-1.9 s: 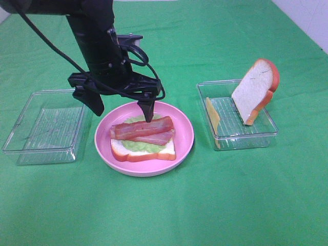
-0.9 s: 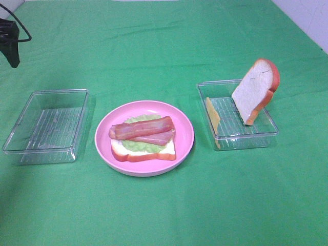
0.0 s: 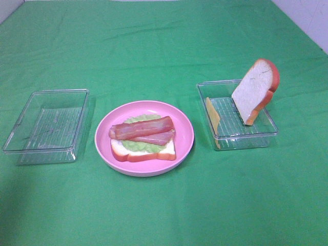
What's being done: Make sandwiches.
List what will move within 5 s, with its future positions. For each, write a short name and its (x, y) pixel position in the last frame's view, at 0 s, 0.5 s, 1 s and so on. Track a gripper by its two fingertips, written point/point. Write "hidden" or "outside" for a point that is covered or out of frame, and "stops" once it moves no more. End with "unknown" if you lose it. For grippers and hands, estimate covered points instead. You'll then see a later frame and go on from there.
right gripper: outside outside outside outside outside outside outside outside (217, 88)/(267, 91) (188, 94)/(234, 97) (189, 108)/(233, 110)

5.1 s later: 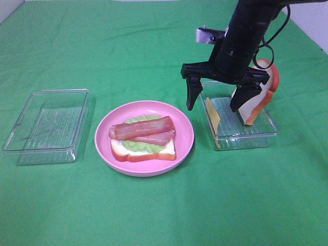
yellow cheese slice: (213, 121) (213, 121) (213, 121) (214, 121) (215, 122) (216, 122) (207, 90) (146, 106) (129, 112) (117, 118) (130, 121)
right gripper: (190, 110)/(234, 111) (196, 117)/(229, 117) (203, 124)/(224, 124) (206, 125)/(220, 125) (210, 125)/(217, 125) (213, 127)/(216, 125) (205, 90)/(208, 89) (144, 107)/(147, 108) (127, 113)/(130, 115) (114, 119)/(117, 121) (132, 123)/(135, 124)

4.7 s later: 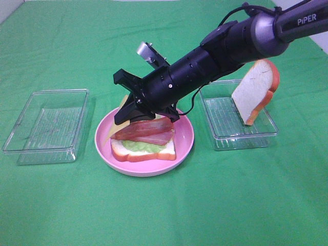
yellow cheese slice: (118, 120) (135, 122) (137, 126) (139, 128) (141, 129) stops
right gripper: (116, 123)/(119, 124) (138, 123)/(142, 124) (137, 125)/(151, 127) (167, 95)/(195, 95) (197, 66)/(239, 64) (254, 48)/(298, 51) (260, 70)/(300, 73) (246, 77)/(282, 82) (250, 85)/(276, 83) (254, 87)/(270, 83) (254, 82)/(270, 78)

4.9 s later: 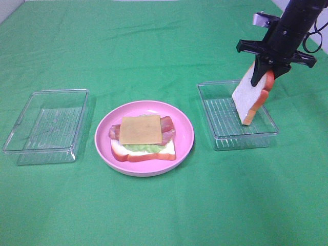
white bread slice: (253, 91) (255, 59) (230, 44) (196, 64) (161, 89) (134, 111) (136, 120) (139, 127) (143, 128) stops
right gripper: (254, 86)/(270, 82) (257, 53)/(274, 48) (234, 37)/(254, 40) (201, 58)/(218, 63) (166, 84)/(180, 91) (139, 106)/(151, 114) (140, 113)/(155, 122) (142, 116)/(162, 128) (160, 108)/(192, 121) (199, 91)/(243, 94) outside

